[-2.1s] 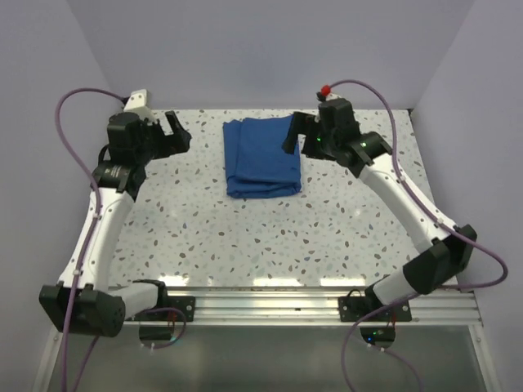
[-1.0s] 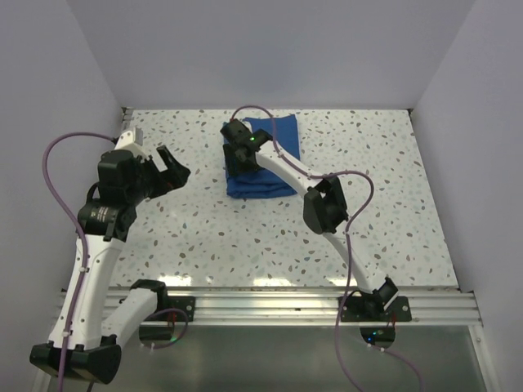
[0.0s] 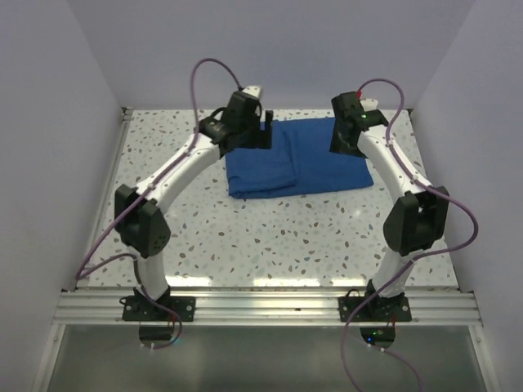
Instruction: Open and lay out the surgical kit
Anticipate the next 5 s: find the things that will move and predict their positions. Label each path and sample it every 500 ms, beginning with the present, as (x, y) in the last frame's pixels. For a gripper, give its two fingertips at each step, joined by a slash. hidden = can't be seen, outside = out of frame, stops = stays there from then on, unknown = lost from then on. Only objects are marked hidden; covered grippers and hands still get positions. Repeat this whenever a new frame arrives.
blue surgical drape: (297, 158) (297, 158) (298, 158) (292, 158) (255, 157) stops
robot's left gripper: (244, 140)/(269, 141) (277, 176)/(296, 183) (285, 182)/(286, 182) (199, 135)/(199, 135) (140, 192)/(166, 177) (150, 205)/(174, 191) (151, 214)/(175, 200) (152, 216)/(175, 202) (149, 219)/(172, 205) (145, 227)/(169, 212) (144, 228)/(168, 213)
robot's right gripper: (344, 151)/(373, 156) (368, 162)/(399, 171) (364, 168)/(394, 177) (345, 152)/(373, 161) (318, 120)/(343, 128) (321, 125)/(343, 134) (329, 124)/(350, 133) (334, 126)/(346, 132) (334, 129)/(341, 132) (334, 130)/(352, 136) (333, 121)/(347, 127)

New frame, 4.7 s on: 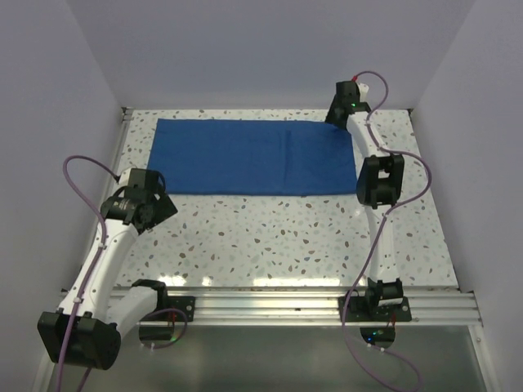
blue surgical drape: (253, 158) (253, 158) (253, 158) (253, 159) (253, 159) (253, 159) (251, 159) (250, 189) (249, 207) stops
robot's left gripper: (145, 227)/(169, 213) (144, 228)/(168, 214) (144, 228)/(168, 214) (143, 228)/(167, 214) (143, 228)/(168, 214) (143, 228)/(168, 214) (131, 191)/(157, 175) (130, 196)/(156, 180) (131, 198)/(158, 182) (143, 170)/(170, 160) (140, 149)/(161, 139)
robot's right gripper: (334, 123)/(351, 129) (332, 129)/(344, 134) (337, 131)/(339, 132) (340, 127)/(342, 127) (337, 133)/(347, 136) (344, 134)/(344, 134) (323, 159)/(323, 159) (359, 240)/(371, 247) (342, 231)/(372, 244) (344, 171)/(368, 182) (344, 176)/(364, 184)

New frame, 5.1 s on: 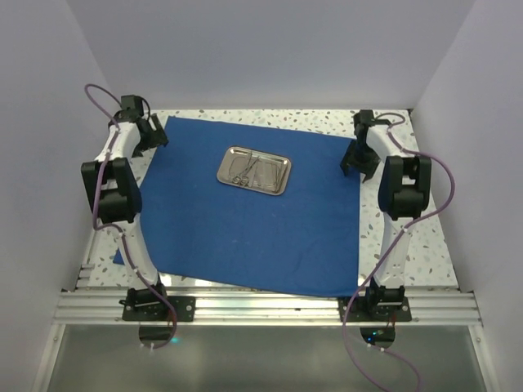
steel instrument tray: (254, 171) (254, 171) (255, 162) (257, 162) (258, 162) (258, 162) (257, 162) (257, 162) (257, 162) (258, 167) (263, 193)
steel tweezers: (279, 176) (279, 176) (281, 164) (282, 165) (284, 165) (283, 165) (283, 165) (283, 165) (283, 165) (284, 170) (290, 194)
ring-handled steel scissors: (246, 172) (246, 172) (248, 164) (249, 164) (250, 164) (250, 164) (249, 164) (249, 164) (249, 164) (249, 170) (254, 196)
ring-handled steel forceps: (244, 170) (244, 170) (245, 163) (246, 163) (247, 163) (246, 163) (246, 163) (246, 163) (246, 163) (246, 168) (250, 194)
steel tweezers: (275, 175) (275, 175) (276, 164) (277, 165) (279, 165) (278, 165) (278, 165) (278, 165) (278, 165) (278, 170) (284, 194)
slim steel scalpel handle: (258, 173) (258, 173) (261, 164) (262, 165) (263, 165) (263, 165) (262, 165) (262, 165) (262, 165) (263, 171) (268, 195)
robot's left gripper: (143, 155)/(164, 146) (155, 163)/(168, 157) (162, 161)/(162, 161) (149, 152)/(164, 143) (217, 143)/(227, 141) (222, 154)/(229, 152) (223, 157)/(229, 155) (224, 157)/(229, 156) (226, 157)/(227, 157) (225, 160)/(225, 160) (228, 186)/(228, 186)
robot's right gripper: (347, 175)/(363, 181) (352, 173)/(354, 174) (349, 155)/(349, 155) (344, 150)/(365, 161) (293, 143)/(306, 147) (296, 165)/(303, 167) (293, 170)/(300, 172) (291, 162)/(297, 163) (291, 169)/(291, 170) (292, 171)/(292, 171) (302, 192)/(302, 192)

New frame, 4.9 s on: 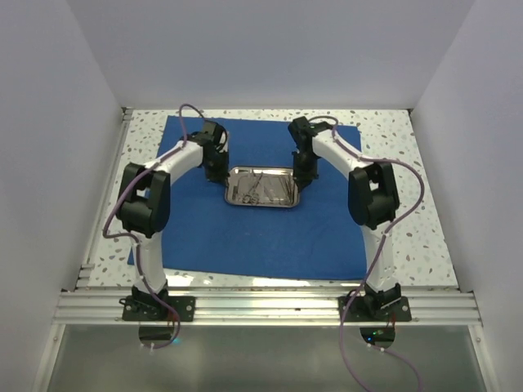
steel instrument tray: (262, 187) (265, 216) (259, 222) stops
steel tweezers: (289, 188) (293, 218) (289, 222) (288, 223) (288, 223) (288, 225) (291, 224) (309, 183) (314, 162) stops
ring-handled steel scissors: (253, 190) (257, 219) (253, 225) stops
ring-handled steel forceps: (249, 189) (252, 218) (245, 223) stops
steel tweezers: (284, 188) (287, 218) (278, 223) stops
slim steel scalpel handle: (267, 189) (270, 219) (264, 224) stops
robot's left gripper: (227, 184)/(227, 184) (225, 212)/(225, 212) (208, 218)/(222, 217) (211, 186)/(225, 185) (210, 187)/(223, 186) (219, 190)/(233, 190) (231, 179)/(244, 179) (252, 198)/(263, 199) (253, 202)/(257, 203) (249, 216)/(254, 217) (249, 218)/(257, 220)
robot's right gripper: (300, 189)/(300, 189) (306, 219)/(306, 219) (306, 222)/(329, 223) (297, 198)/(302, 198) (287, 213)/(290, 213) (287, 218)/(292, 218) (288, 217)/(290, 217) (310, 166)/(312, 166) (315, 155)/(317, 155) (308, 156)/(332, 158) (323, 157)/(351, 162)

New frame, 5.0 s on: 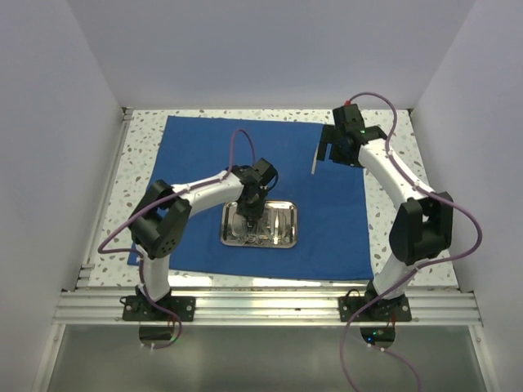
ring-handled steel scissors: (253, 226) (253, 227) (253, 227) (253, 227) (253, 227) (253, 227) (252, 227) (247, 189) (220, 154) (212, 152) (207, 151)
robot's left gripper: (249, 218)/(257, 220) (257, 222)/(257, 222) (257, 215)/(257, 215) (247, 195)/(257, 198) (248, 222)/(258, 225) (251, 226)/(259, 228) (256, 227)/(256, 227) (257, 179)/(257, 179) (221, 149)/(221, 149) (196, 147)/(219, 150) (187, 154)/(213, 155)
robot's right gripper: (324, 159)/(351, 164) (326, 174)/(353, 178) (327, 172)/(355, 177) (329, 171)/(357, 176) (331, 181)/(359, 186) (333, 185)/(361, 190) (333, 185)/(361, 190) (333, 185)/(361, 190) (328, 188)/(356, 193) (308, 191)/(336, 194) (270, 211)/(292, 209)

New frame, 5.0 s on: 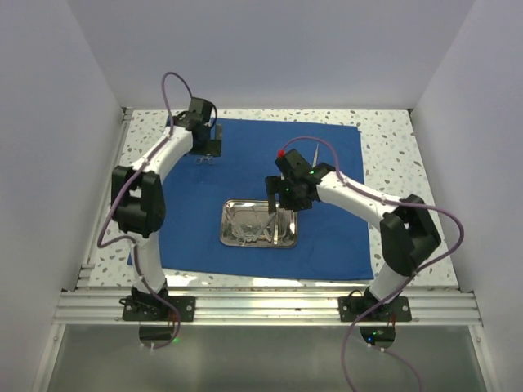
steel tweezers: (276, 226) (276, 226) (276, 226) (277, 226) (278, 227) (279, 227) (279, 227) (279, 227) (278, 227) (273, 224) (270, 216)
robot's left gripper: (187, 154)/(213, 155) (182, 172)/(209, 174) (183, 173)/(210, 175) (183, 175)/(211, 177) (184, 179)/(211, 180) stops
robot's right gripper: (270, 211)/(292, 209) (258, 215)/(277, 214) (256, 218)/(267, 217) (261, 223)/(272, 223) (261, 220)/(269, 219) (262, 217)/(262, 217) (261, 206)/(261, 206) (257, 208)/(271, 207) (267, 212)/(273, 211) (270, 208)/(271, 208) (267, 196)/(268, 196)

